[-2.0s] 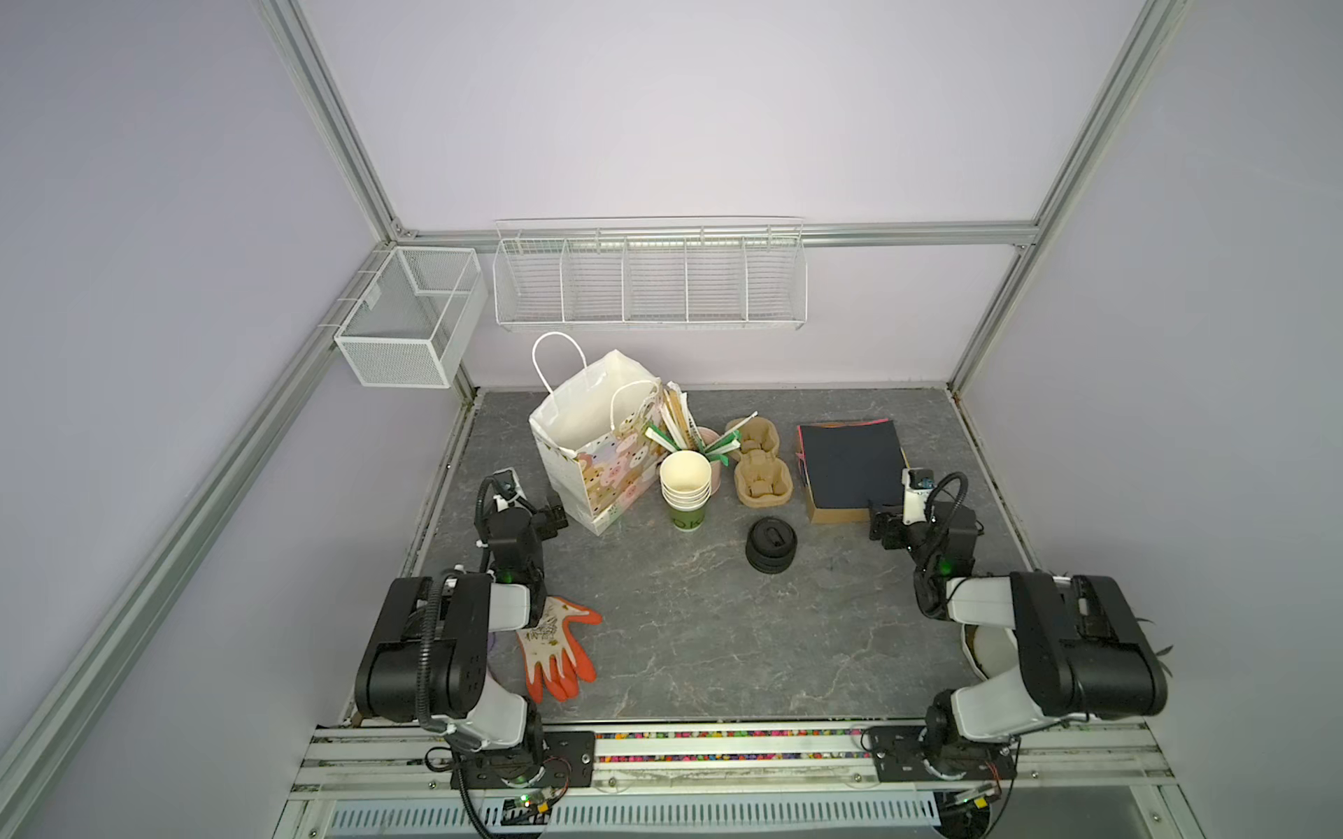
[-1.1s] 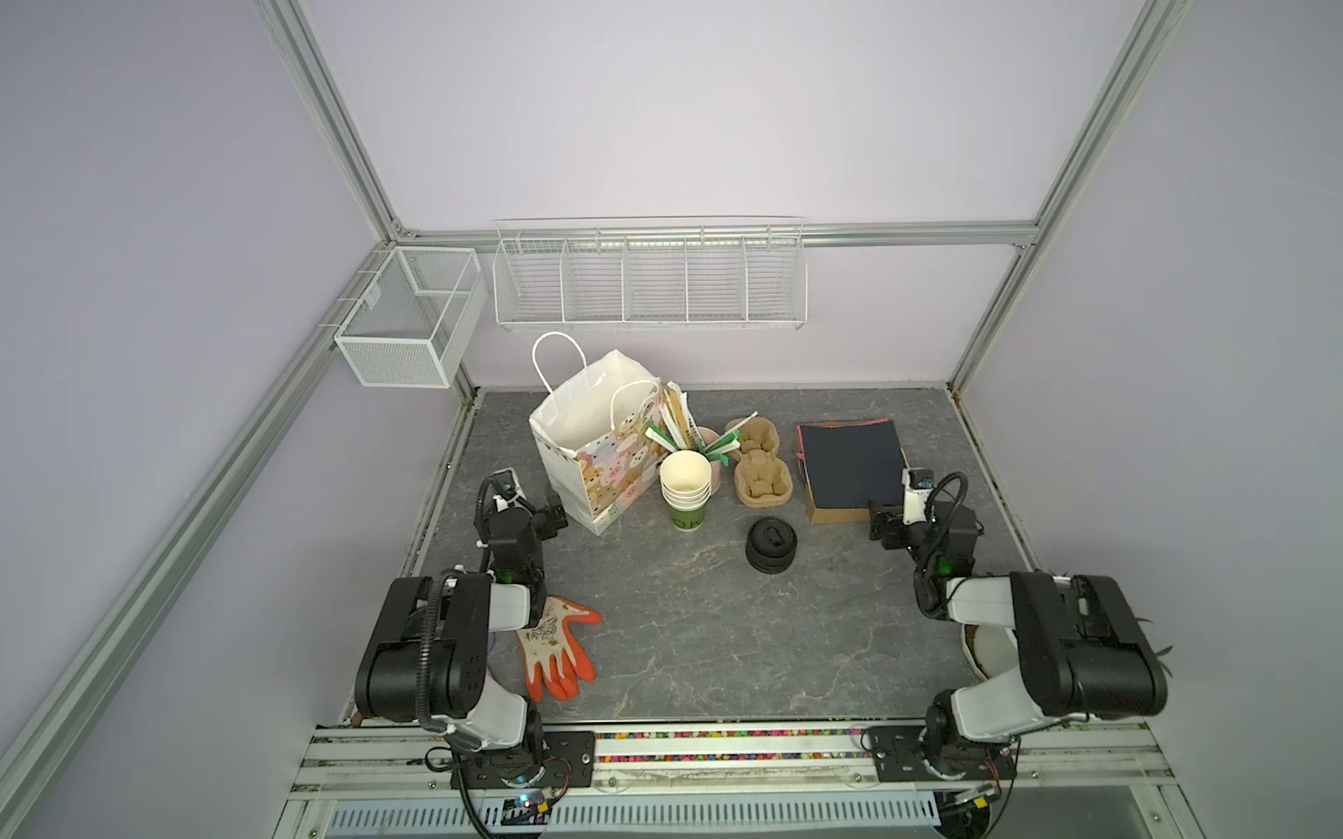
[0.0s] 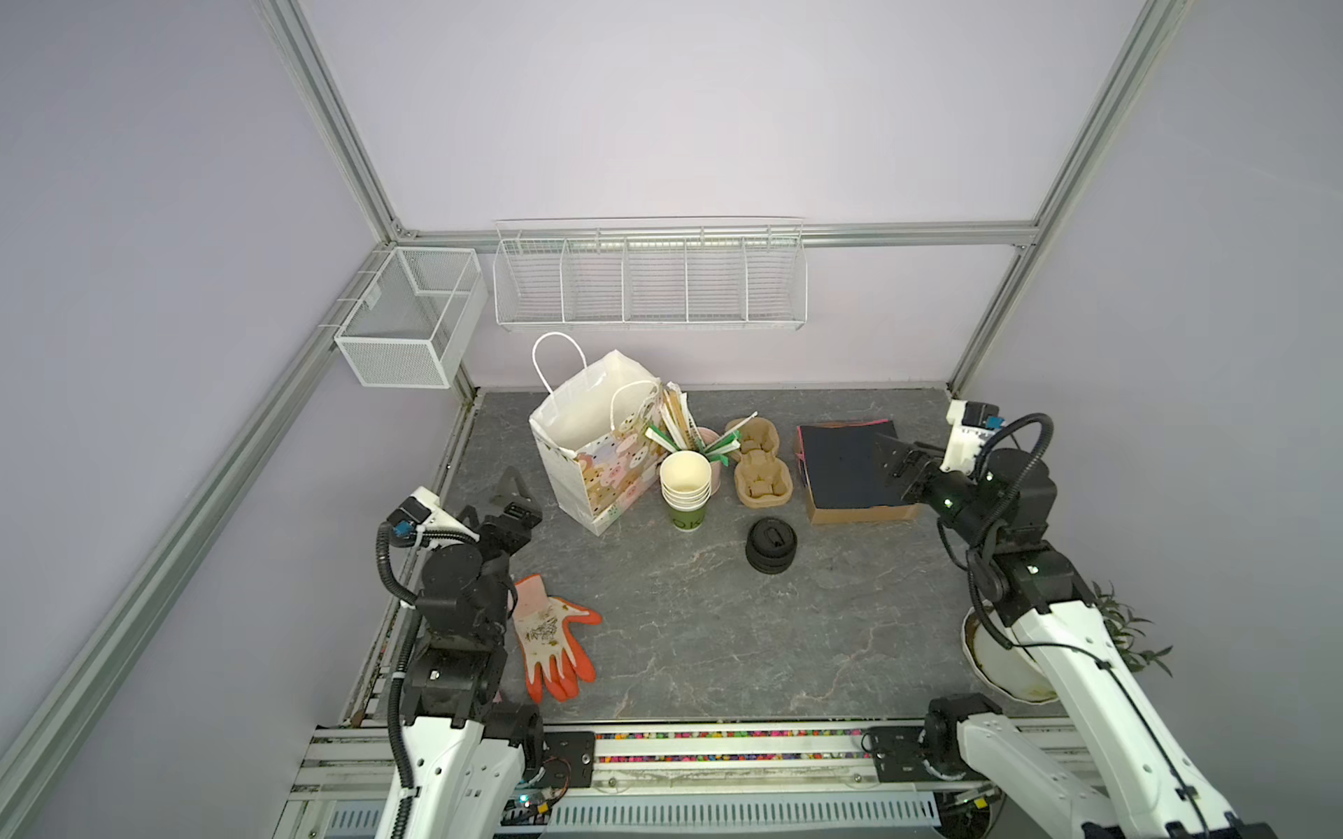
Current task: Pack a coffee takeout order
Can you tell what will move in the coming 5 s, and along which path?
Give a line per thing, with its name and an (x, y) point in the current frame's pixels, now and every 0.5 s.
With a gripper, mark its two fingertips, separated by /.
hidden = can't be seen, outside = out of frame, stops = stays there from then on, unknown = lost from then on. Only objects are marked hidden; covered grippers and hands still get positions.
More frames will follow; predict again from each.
robot's left gripper: (471, 507)/(512, 471) (554, 524)/(597, 497) (609, 496)/(657, 479) (642, 479)/(676, 470) (657, 477)/(673, 473) stops
robot's right gripper: (872, 436)/(911, 443) (830, 516)/(873, 518) (835, 550)/(883, 547) (847, 563)/(897, 557) (846, 564)/(896, 558) (844, 565)/(894, 557) (837, 567)/(885, 559) (831, 569)/(879, 561) (825, 574)/(872, 564) (819, 579)/(865, 567) (808, 578)/(853, 566)

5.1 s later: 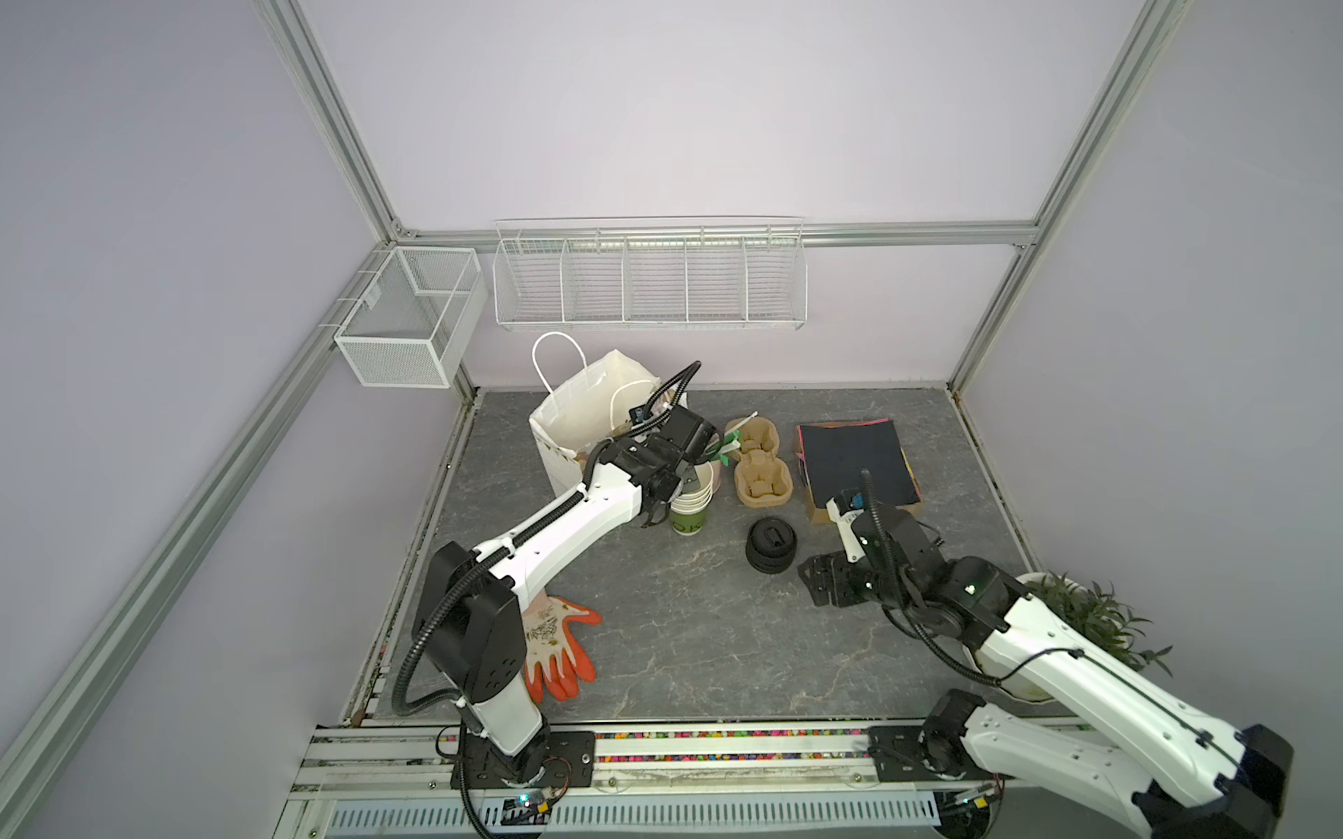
dark paper cup with white interior: (688, 487) (684, 493) (681, 493) (676, 492) (671, 489) (672, 486) (671, 471) (660, 463) (644, 497) (677, 555) (690, 574)
robot's left gripper: (664, 478)/(666, 477) (659, 493)/(661, 492) (659, 492)/(661, 491) (648, 490)/(650, 489) (647, 490)/(649, 489) (648, 489)/(650, 487) (647, 461)/(649, 460) (629, 450)/(631, 449) (609, 492)/(611, 491) (647, 552)/(650, 552) (669, 573)/(671, 573)
robot's right gripper: (800, 572)/(844, 562) (723, 517)/(762, 524) (699, 499)/(736, 511) (693, 498)/(728, 510) (687, 501)/(720, 512) (685, 505)/(719, 516) (680, 504)/(714, 515) (674, 496)/(708, 506) (698, 484)/(736, 487) (772, 527)/(818, 521) (793, 560)/(841, 553)

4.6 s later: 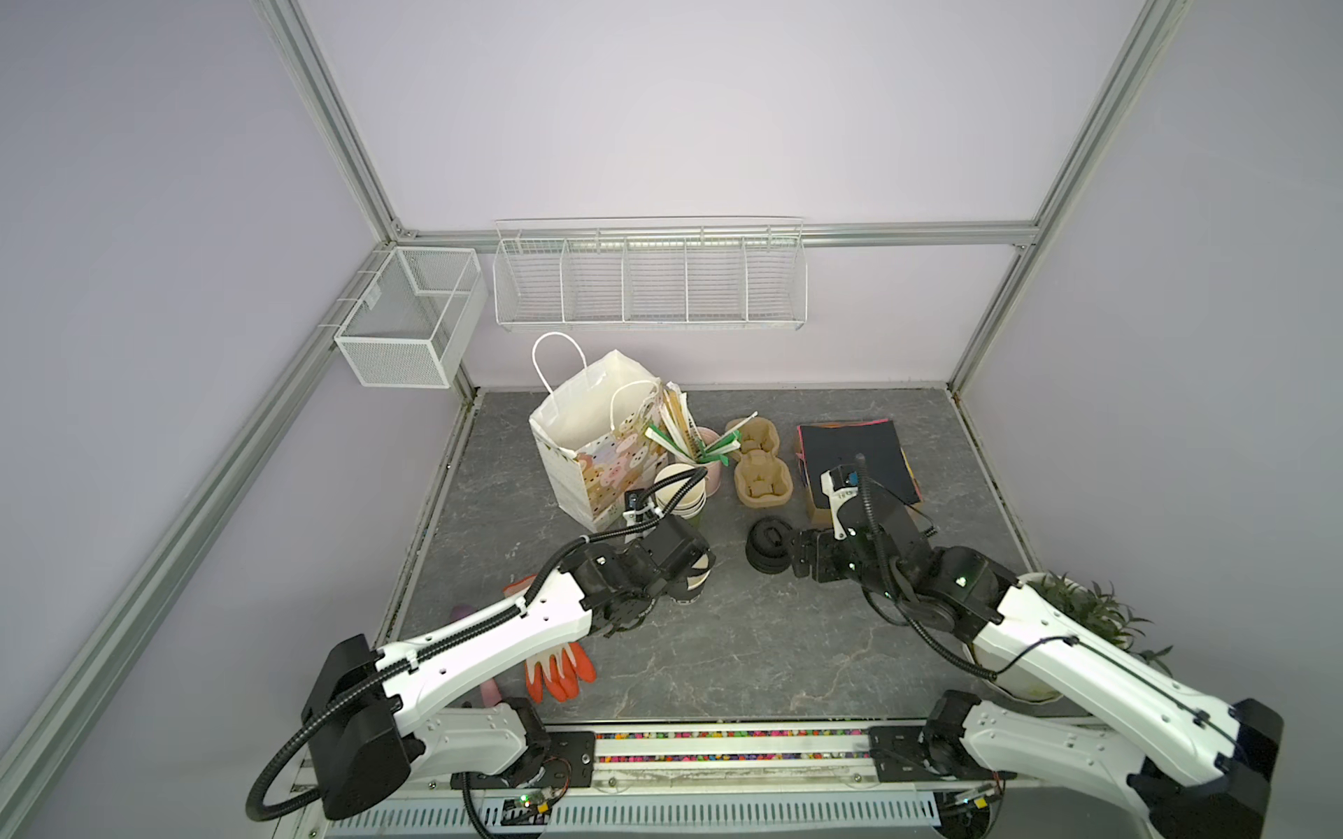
robot's left gripper: (656, 560)/(659, 559) (671, 576)/(673, 575) (667, 575)/(678, 574) (616, 547)/(669, 538) (537, 537)/(605, 529) (503, 549)/(572, 537) stops
robot's right gripper: (783, 537)/(830, 532) (790, 563)/(837, 556) (767, 561)/(813, 551) (752, 544)/(797, 536) stops

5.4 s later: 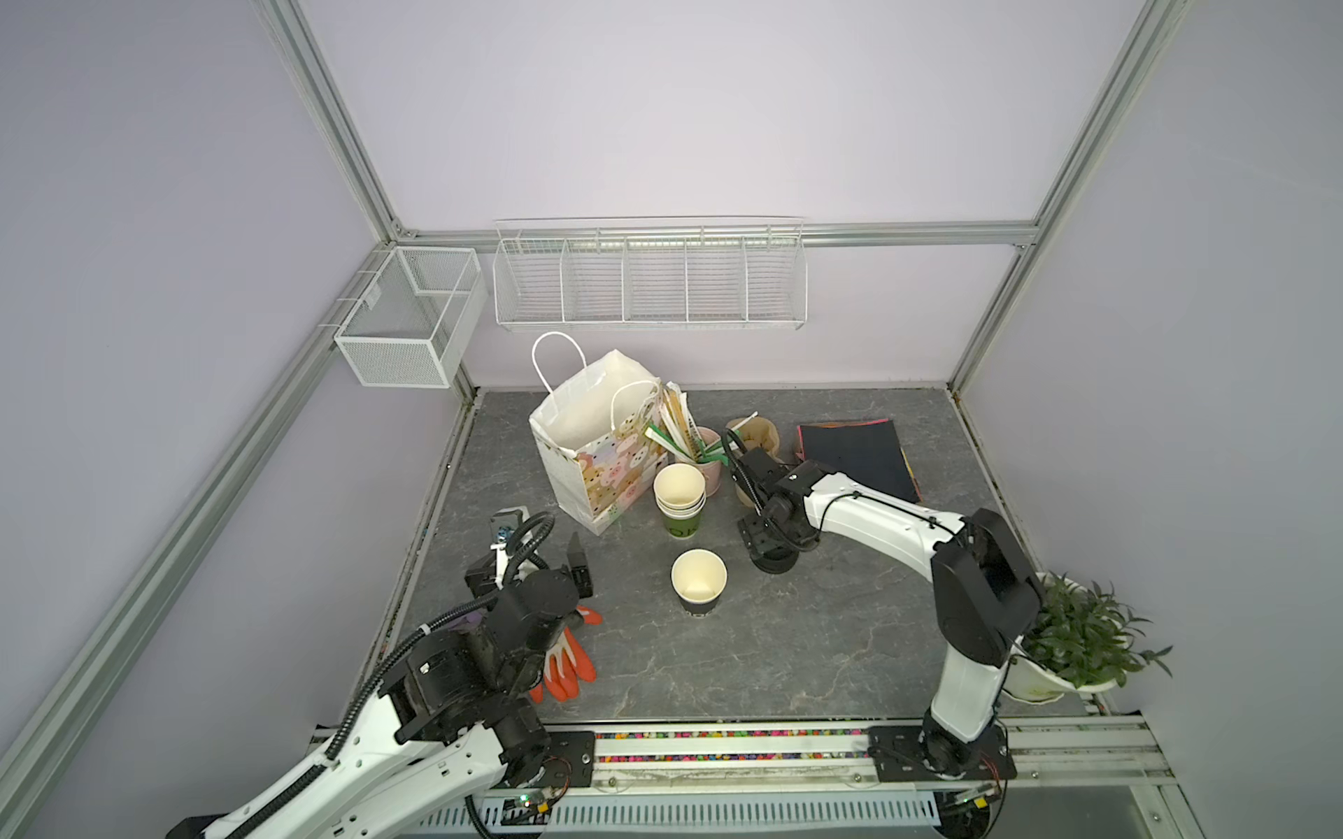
robot's left gripper: (506, 548)/(575, 538) (505, 548)/(575, 537) (507, 547)/(577, 537) (507, 547)/(577, 537) (508, 547)/(578, 537) (509, 547)/(578, 537) (509, 547)/(578, 537) (510, 546)/(580, 537) (520, 547)/(589, 540) (532, 545)/(600, 541) (634, 514)/(695, 507)

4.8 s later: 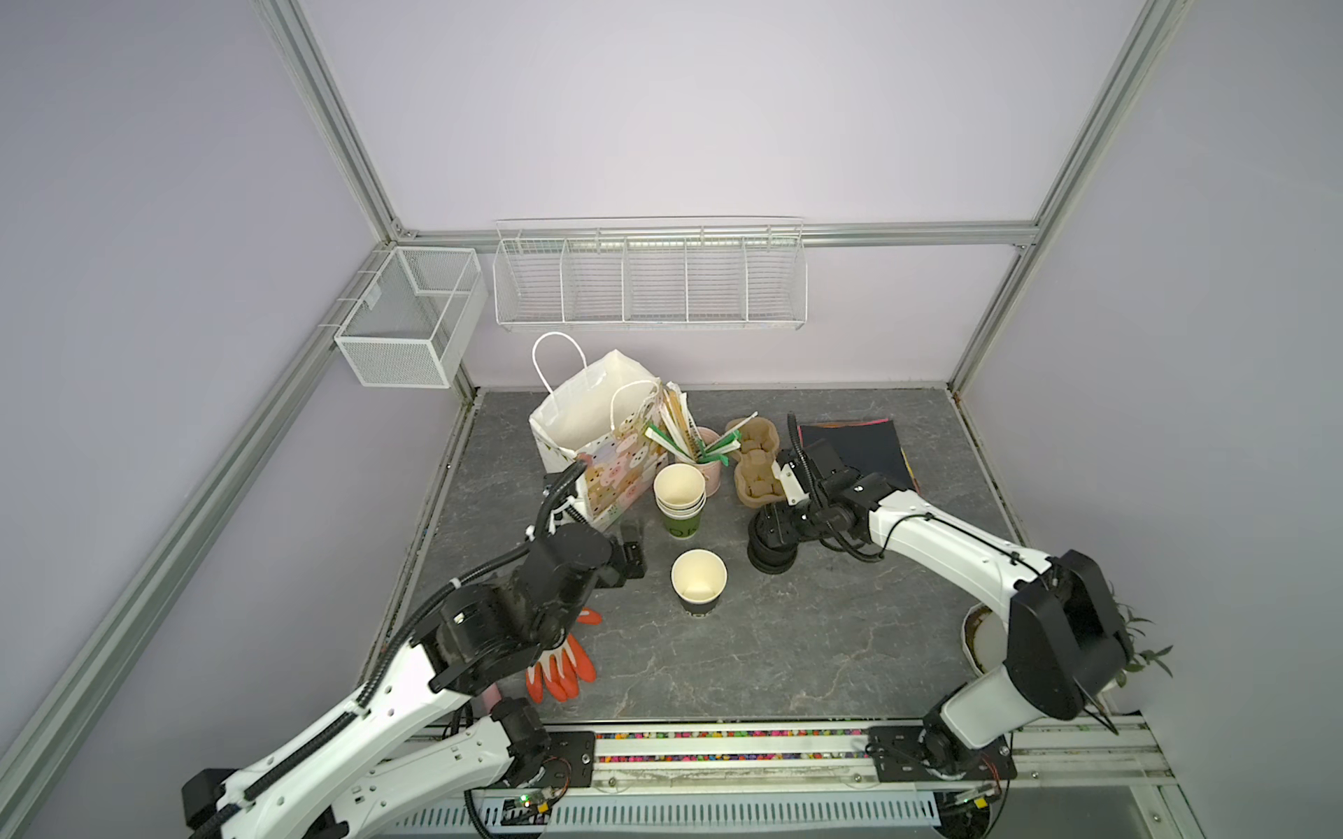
black cup lid: (776, 526) (779, 526) (781, 526) (783, 526) (785, 525) (786, 526) (787, 526) (790, 525) (781, 525) (727, 551) (698, 573)
black cup lid: (776, 533) (778, 533) (779, 533) (781, 533) (781, 533) (781, 535) (785, 543) (802, 568) stops
robot's left gripper: (575, 527)/(639, 522) (687, 504)/(740, 486) (751, 498)/(791, 467) (766, 495)/(800, 460) (759, 506)/(789, 468) (758, 516)/(787, 478) (754, 516)/(784, 479) (735, 492)/(771, 457) (626, 446)/(683, 418) (498, 534)/(568, 517) (477, 547)/(549, 528)
robot's right gripper: (758, 530)/(791, 526) (765, 529)/(797, 527) (766, 527)/(797, 525) (768, 527)/(798, 525) (769, 522)/(800, 521) (771, 529)/(801, 528) (770, 526)/(801, 525) (774, 528)/(806, 527) (770, 526)/(804, 520) (709, 567)/(743, 547) (687, 580)/(720, 555)

